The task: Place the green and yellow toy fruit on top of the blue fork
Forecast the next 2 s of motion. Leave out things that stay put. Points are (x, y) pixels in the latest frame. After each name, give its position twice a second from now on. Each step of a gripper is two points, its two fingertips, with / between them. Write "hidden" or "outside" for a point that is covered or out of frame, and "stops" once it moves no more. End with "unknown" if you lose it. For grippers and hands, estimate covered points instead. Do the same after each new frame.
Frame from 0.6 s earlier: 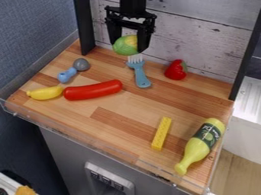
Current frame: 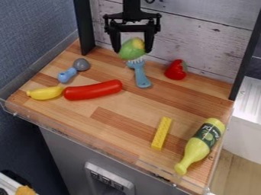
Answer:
green and yellow toy corn: (133, 48) (141, 58) (144, 73) (147, 73) (149, 72)
black robot gripper: (117, 53)/(148, 52) (126, 64)/(155, 60) (130, 78)/(158, 74) (134, 81)/(160, 79) (138, 82)/(161, 78)

